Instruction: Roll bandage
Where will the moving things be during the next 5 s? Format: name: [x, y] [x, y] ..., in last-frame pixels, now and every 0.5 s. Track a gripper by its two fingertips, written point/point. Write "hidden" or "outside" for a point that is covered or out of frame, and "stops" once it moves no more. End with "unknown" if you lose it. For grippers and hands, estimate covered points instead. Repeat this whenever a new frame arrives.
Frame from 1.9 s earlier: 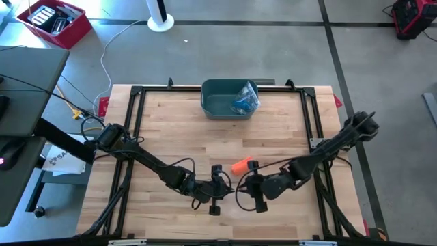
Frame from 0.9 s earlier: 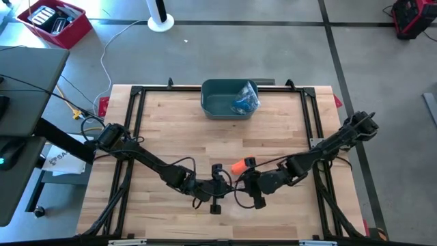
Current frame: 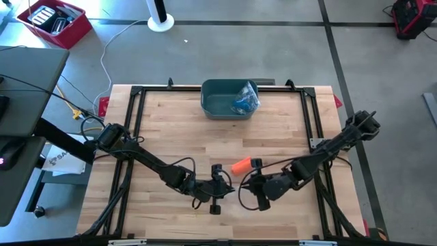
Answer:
clear plastic zip bag: [240, 200] [239, 200] [238, 200] [238, 198] [237, 196] [236, 194] stops
robot's left gripper: [235, 189]/[235, 189] [242, 182]/[242, 189] [244, 182]/[244, 191] [244, 187]/[244, 188] [240, 186]/[240, 188] [226, 183]/[226, 185] [215, 177]/[215, 182] [228, 170]/[229, 178] [232, 179]/[232, 186] [231, 179]/[231, 186] [222, 180]/[221, 187]
robot's right gripper: [241, 186]/[241, 185] [244, 188]/[244, 188] [244, 187]/[244, 187] [244, 187]/[244, 187] [247, 189]/[247, 189] [251, 188]/[251, 188] stops

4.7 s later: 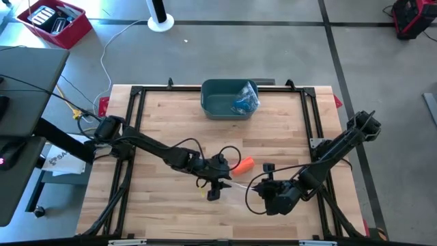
clear plastic zip bag: [234, 193] [234, 194] [234, 194] [234, 195] [234, 196] [234, 197] [235, 197] [234, 198] [232, 197] [230, 189] [228, 169]
robot's left gripper: [231, 180]/[230, 187] [221, 174]/[220, 181] [234, 166]/[234, 173] [238, 175]/[238, 182] [238, 179]/[239, 186] [241, 181]/[241, 188] [237, 187]/[237, 194] [236, 189]/[236, 195] [231, 186]/[231, 193] [232, 168]/[233, 176] [228, 152]/[230, 160]
robot's right gripper: [252, 188]/[252, 188] [252, 188]/[252, 188] [253, 188]/[253, 188] [253, 188]/[253, 188] [253, 188]/[253, 188] [253, 188]/[253, 188] [253, 188]/[253, 188] [252, 188]/[252, 188] [251, 189]/[251, 189] [249, 178]/[249, 178] [244, 173]/[244, 173]

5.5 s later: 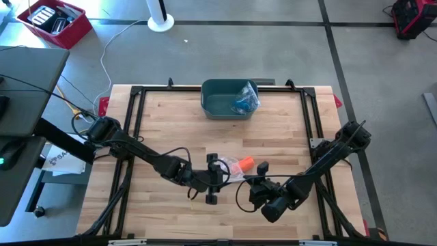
clear plastic zip bag: [229, 170] [229, 170] [229, 170] [229, 170] [229, 170] [230, 169] [229, 165] [225, 166] [222, 163] [219, 158] [218, 156]
robot's left gripper: [231, 174]/[231, 182] [229, 173]/[229, 180] [227, 173]/[228, 178] [227, 178]/[227, 183] [227, 176]/[227, 181] [224, 174]/[225, 177] [221, 165]/[221, 165] [211, 166]/[211, 166] [220, 178]/[220, 178] [220, 172]/[220, 172] [220, 167]/[220, 168]
robot's right gripper: [243, 176]/[243, 176] [243, 177]/[243, 177] [243, 177]/[243, 177] [243, 177]/[243, 177] [243, 177]/[243, 177] [243, 177]/[243, 177] [241, 174]/[241, 174] [252, 172]/[255, 163] [231, 196]/[228, 186] [232, 185]/[229, 176] [227, 192]/[223, 184]

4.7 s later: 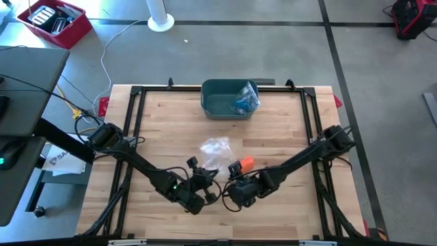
orange bandage roll: [242, 165] [242, 165] [242, 165] [242, 165] [242, 165] [240, 166] [236, 168] [234, 170] [232, 172] [231, 168] [229, 163]
robot's left gripper: [218, 169]/[218, 169] [220, 167]/[220, 167] [218, 167]/[218, 167] [215, 163]/[215, 163] [207, 161]/[207, 161] [208, 160]/[208, 161] [208, 160]/[208, 160] [208, 164]/[208, 164] stops
robot's right gripper: [233, 188]/[229, 180] [224, 186]/[221, 178] [232, 183]/[228, 175] [236, 188]/[232, 180] [254, 186]/[252, 177] [254, 164]/[254, 156] [248, 170]/[248, 159] [243, 177]/[241, 165] [237, 178]/[236, 170] [239, 179]/[238, 178] [235, 168]/[235, 166]

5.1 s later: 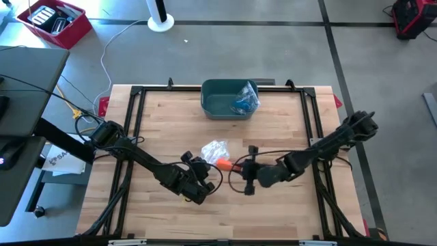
orange bandage roll: [227, 165] [228, 165] [228, 164] [227, 161] [226, 160] [225, 162] [217, 159] [217, 167] [219, 172] stops
clear plastic zip bag: [214, 154] [215, 152] [216, 151] [217, 153] [217, 155] [221, 159] [216, 158] [215, 167] [221, 172] stops
robot's left gripper: [210, 165]/[210, 165] [215, 165]/[215, 165] [217, 165]/[217, 165] [223, 166]/[223, 166] [224, 167]/[224, 167] [217, 163]/[217, 163] [219, 167]/[219, 167] stops
robot's right gripper: [232, 168]/[233, 166] [233, 168]/[233, 167] [235, 161]/[236, 159] [231, 167]/[231, 165] [227, 161]/[230, 155] [230, 179]/[231, 169] [224, 178]/[224, 173] [228, 183]/[228, 181] [231, 189]/[230, 183] [234, 175]/[232, 164] [230, 173]/[229, 167]

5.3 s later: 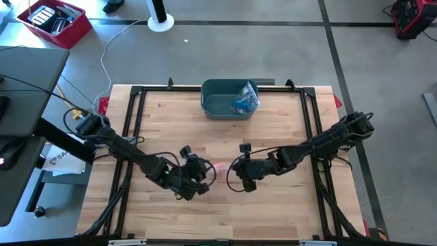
orange bandage roll: [217, 168] [221, 169] [239, 189] [247, 189] [247, 189] [247, 188] [246, 186] [246, 188] [245, 189] stops
clear plastic zip bag: [218, 169] [221, 172] [238, 188] [245, 187] [245, 187] [244, 186] [243, 185] [243, 186] [242, 188] stops
robot's left gripper: [211, 161]/[213, 166] [196, 167]/[199, 173] [224, 200]/[223, 208] [231, 180]/[232, 192] [231, 177]/[232, 183] [230, 182]/[230, 182] [230, 182]/[230, 182] [231, 184]/[231, 184] [231, 185]/[231, 185] [230, 185]/[230, 185] [226, 184]/[226, 184]
robot's right gripper: [231, 169]/[231, 168] [234, 173]/[234, 173] [248, 182]/[248, 181] [255, 182]/[255, 182] [255, 181]/[255, 181] [255, 179]/[255, 179] [255, 175]/[255, 169] [235, 187]/[234, 178] [227, 187]/[225, 180] [230, 186]/[230, 185] [236, 184]/[236, 183]

